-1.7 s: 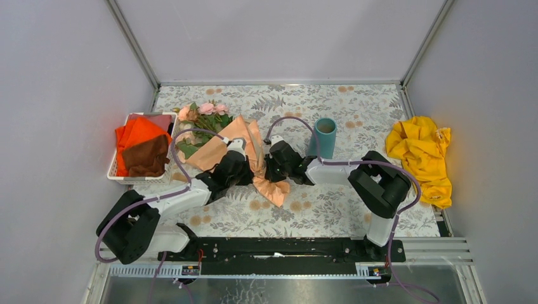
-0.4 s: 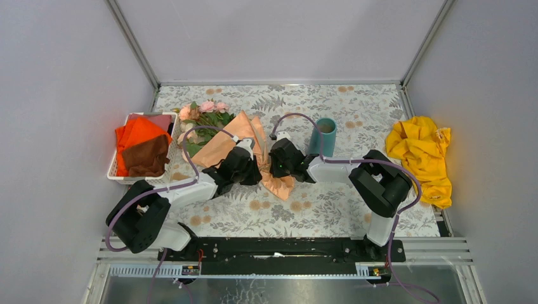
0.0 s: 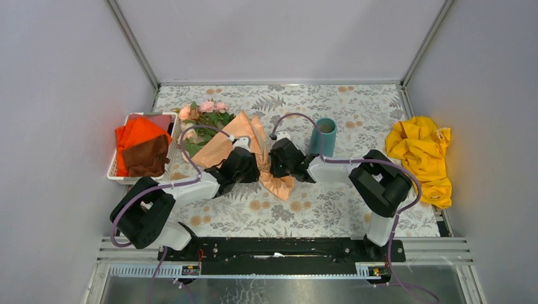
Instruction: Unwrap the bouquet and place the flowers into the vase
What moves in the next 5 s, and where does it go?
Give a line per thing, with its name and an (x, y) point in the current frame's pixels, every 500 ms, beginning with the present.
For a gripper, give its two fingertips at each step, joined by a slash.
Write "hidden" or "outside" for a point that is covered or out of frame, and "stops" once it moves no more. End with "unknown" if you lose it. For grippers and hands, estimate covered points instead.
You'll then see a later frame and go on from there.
robot's right gripper: (272, 170)/(272, 170) (271, 171)/(271, 171) (272, 170)/(272, 170) (267, 173)/(267, 173) (270, 166)/(274, 165) (260, 169)/(263, 168) (255, 172)/(260, 171) (253, 173)/(259, 172) (254, 171)/(254, 171) (255, 169)/(255, 169) (259, 166)/(259, 166)

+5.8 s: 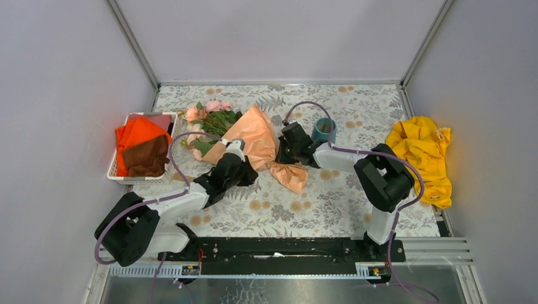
robot's left gripper: (257, 173)/(257, 173) (269, 176)/(270, 176) (263, 169)/(270, 168) (267, 169)/(270, 169) (266, 167)/(268, 167) (266, 171)/(268, 170) (269, 171)/(271, 171) (269, 167)/(270, 167) (266, 168)/(268, 168) stops
robot's right gripper: (277, 160)/(277, 160) (274, 165)/(274, 165) (273, 168)/(273, 168) stops

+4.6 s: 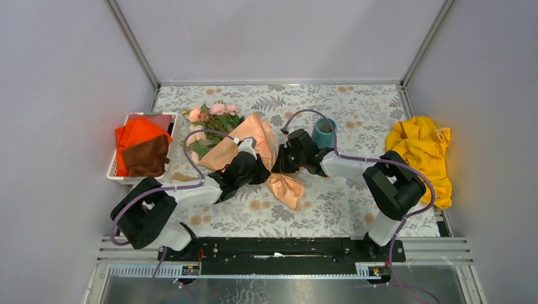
peach wrapping paper: (254, 155) (254, 155) (255, 155) (262, 155) (263, 155) (265, 156) (266, 156) stops
tan ribbon: (272, 171) (271, 172) (272, 173) (279, 172) (280, 172) (280, 171) (282, 170) stops
robot's left gripper: (267, 171)/(269, 171) (267, 170)/(267, 170) (258, 172)/(258, 172) (252, 176)/(252, 176) (264, 173)/(264, 173) (265, 164)/(265, 164) stops
robot's right gripper: (273, 170)/(273, 170) (272, 170)/(272, 170) (278, 169)/(278, 169) (283, 169)/(284, 169) (286, 162)/(292, 161) (283, 166)/(288, 164) (294, 176)/(298, 174) (290, 164)/(295, 163) (282, 167)/(287, 166) (284, 167)/(284, 167) (286, 161)/(286, 161)

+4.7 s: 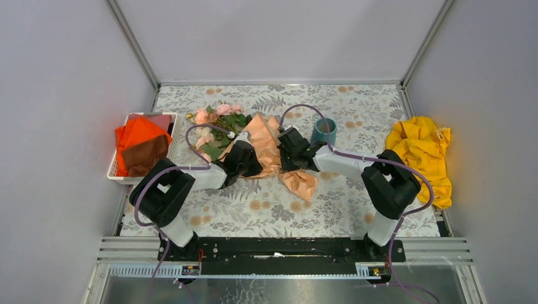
peach wrapping paper: (266, 155) (270, 152) (267, 158) (264, 166) (266, 166) (268, 164) (269, 163) stops
tan ribbon: (282, 170) (286, 167) (281, 173) (275, 180) (278, 180) (279, 178) (281, 176) (283, 174) (284, 172) (285, 168) (284, 165)
robot's left gripper: (261, 166)/(261, 166) (262, 165)/(262, 165) (259, 162)/(259, 162) (264, 169)/(264, 169) (268, 168)/(268, 168) (269, 166)/(269, 166) stops
robot's right gripper: (284, 167)/(284, 167) (287, 157)/(287, 157) (278, 172)/(278, 172) (274, 179)/(274, 179) (277, 178)/(278, 178) (280, 176)/(280, 176) (284, 173)/(284, 173) (285, 170)/(285, 170) (283, 164)/(283, 164) (281, 159)/(281, 159) (271, 143)/(271, 143)

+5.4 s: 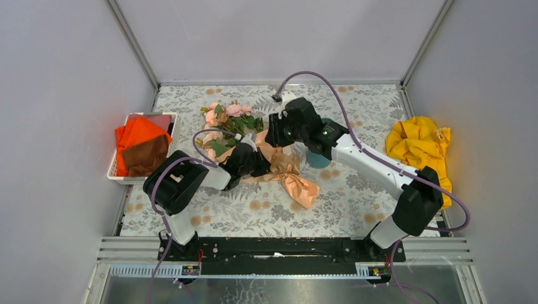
tan ribbon: (283, 164) (280, 170) (280, 170) (279, 170) (279, 170) (280, 170) (283, 167) (286, 165) (291, 161) (300, 156) (338, 145)
robot's right gripper: (266, 139)/(272, 137) (288, 167)/(293, 165) (290, 173)/(294, 171) (286, 168)/(291, 167) (285, 171)/(290, 170) (286, 172)/(286, 172) (288, 164)/(288, 164) (292, 149)/(292, 149) (298, 137)/(298, 137) (315, 123)/(315, 123) (355, 106)/(355, 106)

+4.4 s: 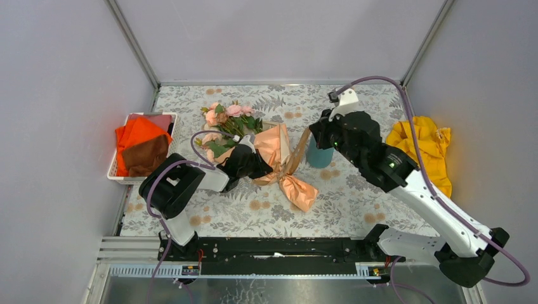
tan ribbon: (295, 157) (333, 147) (370, 137) (353, 149) (348, 159) stops
robot's left gripper: (271, 168)/(271, 168) (271, 168)/(271, 168) (271, 168)/(271, 168) (269, 171)/(269, 171) (261, 160)/(261, 160) (257, 161)/(257, 161) (238, 146)/(242, 144) (221, 148)/(227, 146) (214, 152)/(221, 149) stops
robot's right gripper: (311, 126)/(311, 126) (345, 109)/(345, 109) (425, 95)/(425, 95) (407, 90)/(407, 90) (406, 102)/(406, 102) (375, 110)/(390, 117) (320, 128)/(328, 128) (276, 164)/(284, 162) (279, 159)/(286, 157) (284, 160)/(290, 158) (286, 157)/(286, 157)

